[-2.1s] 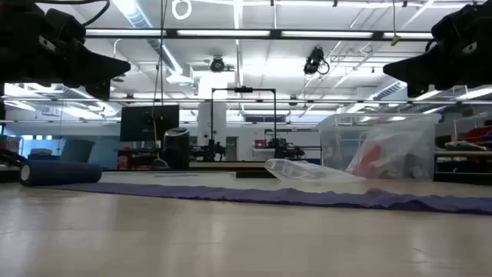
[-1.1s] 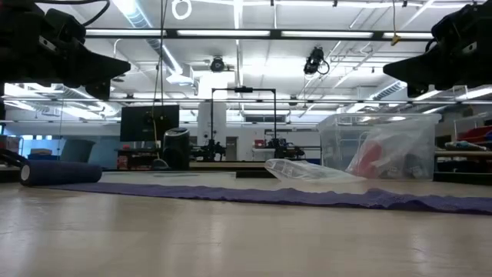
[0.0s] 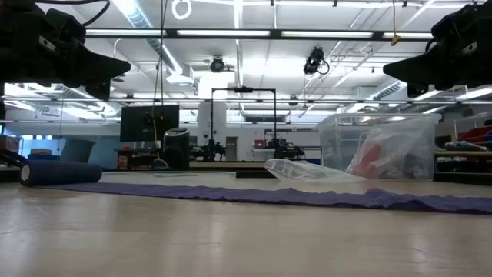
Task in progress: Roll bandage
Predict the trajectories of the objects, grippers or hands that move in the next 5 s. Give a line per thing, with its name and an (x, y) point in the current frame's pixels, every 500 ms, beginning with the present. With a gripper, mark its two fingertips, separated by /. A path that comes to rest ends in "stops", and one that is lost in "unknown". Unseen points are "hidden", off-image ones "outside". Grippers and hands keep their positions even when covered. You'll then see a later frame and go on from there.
robot's left gripper: (128, 67)/(128, 67) (128, 67)/(128, 67) (128, 65)/(128, 65) (114, 29)/(114, 28) (132, 74)/(131, 74) (136, 91)/(136, 91) (79, 129)/(79, 129) (59, 143)/(59, 143) (60, 146)/(60, 146) (65, 135)/(65, 135) (65, 134)/(65, 134)
robot's right gripper: (383, 70)/(383, 70) (383, 70)/(383, 70) (383, 70)/(383, 70) (383, 70)/(383, 70) (383, 51)/(383, 52) (383, 66)/(383, 66) (383, 66)/(383, 67) (390, 56)/(390, 56) (396, 41)/(396, 41) (387, 46)/(386, 46) (354, 36)/(354, 36)

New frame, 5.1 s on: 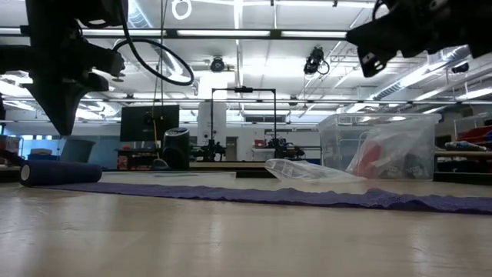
robot's left gripper: (64, 134)/(64, 134) (59, 138)/(59, 138) (56, 156)/(56, 156) (69, 164)/(69, 164) (56, 148)/(56, 148) (40, 172)/(40, 172) (48, 145)/(48, 145) (63, 144)/(63, 144) (63, 144)/(62, 144) (68, 146)/(68, 146) (68, 147)/(68, 147)
robot's right gripper: (345, 37)/(345, 38) (317, 64)/(317, 64) (315, 64)/(315, 64) (315, 65)/(315, 65) (316, 66)/(316, 66) (316, 67)/(316, 67) (328, 87)/(328, 87) (435, 171)/(435, 171) (474, 202)/(474, 202) (464, 177)/(464, 177) outside

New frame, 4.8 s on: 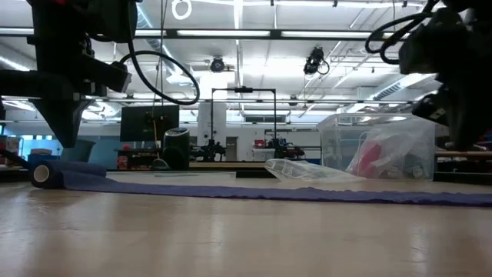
purple bandage roll: (68, 174) (68, 174) (70, 174) (73, 174) (76, 174) (80, 174) (83, 174) (83, 174) (83, 174) (83, 174) (89, 174)
robot's left gripper: (68, 146)/(68, 147) (67, 146)/(67, 146) (67, 146)/(67, 146) (72, 152)/(72, 152) (79, 162)/(79, 162) (96, 162)/(96, 162) (107, 136)/(107, 136) (79, 151)/(78, 151) (92, 155)/(92, 155) (93, 154)/(92, 154) (102, 161)/(102, 161)
robot's right gripper: (464, 151)/(464, 151) outside outside outside outside (490, 136)/(490, 136) (459, 120)/(459, 120) (350, 78)/(350, 78) (343, 83)/(343, 83) stops

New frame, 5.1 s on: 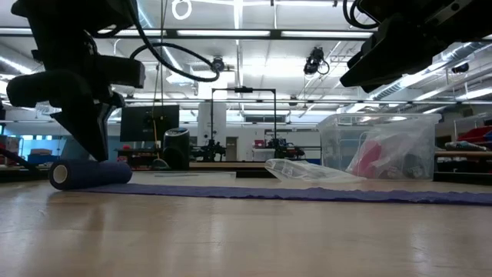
purple bandage roll: (90, 174) (91, 174) (91, 174) (91, 174) (91, 174) (102, 175) (111, 175) (113, 175) (122, 175) (127, 175) (131, 175)
robot's left gripper: (103, 159)/(103, 159) (111, 157)/(111, 157) (124, 162)/(124, 162) (124, 148)/(124, 148) (107, 156)/(107, 156) (119, 165)/(119, 165) (151, 161)/(151, 161) (118, 148)/(118, 148) (138, 162)/(138, 162) (144, 153)/(144, 153) (148, 163)/(148, 163)

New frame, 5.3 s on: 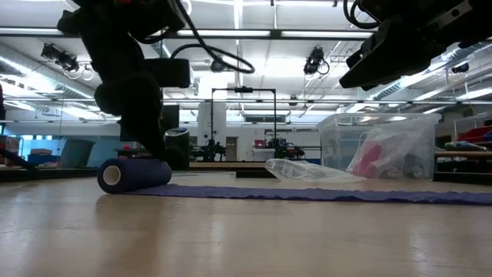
purple bandage roll: (134, 175) (127, 175) (125, 175) (125, 175) (126, 175) (135, 173) (143, 174) stops
robot's left gripper: (165, 160)/(165, 160) (142, 153)/(142, 153) (155, 157)/(155, 157) (132, 150)/(132, 150) (135, 172)/(135, 172) (151, 162)/(151, 163) (160, 161)/(160, 161) (178, 142)/(178, 142) (161, 148)/(161, 148) (156, 161)/(156, 161) (156, 161)/(156, 161)
robot's right gripper: (342, 84)/(342, 84) (342, 84)/(342, 84) (342, 84)/(342, 84) (342, 85)/(342, 85) (342, 85)/(342, 85) (342, 85)/(342, 85) (342, 85)/(342, 85) (343, 85)/(343, 85) (346, 86)/(345, 86) (427, 161)/(427, 161) (466, 179)/(466, 179)

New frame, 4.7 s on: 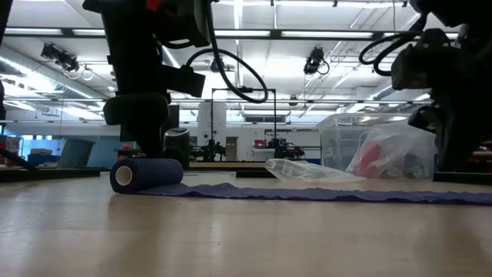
purple bandage roll: (146, 175) (146, 175) (146, 175) (147, 175) (159, 175) (172, 175) (177, 175) stops
robot's left gripper: (156, 161)/(156, 161) (156, 161)/(156, 161) (156, 161)/(156, 161) (155, 160)/(155, 160) (177, 159)/(177, 159) (193, 142)/(193, 142) (189, 161)/(189, 161) (210, 159)/(210, 159) (190, 149)/(190, 149) (179, 153)/(179, 153) (202, 161)/(202, 161)
robot's right gripper: (448, 170)/(448, 170) (482, 194)/(482, 194) outside outside (410, 144)/(410, 144) (341, 94)/(341, 94) (338, 96)/(338, 96) (338, 96)/(338, 96) (353, 117)/(352, 117) (372, 196)/(372, 196) (377, 194)/(377, 194)

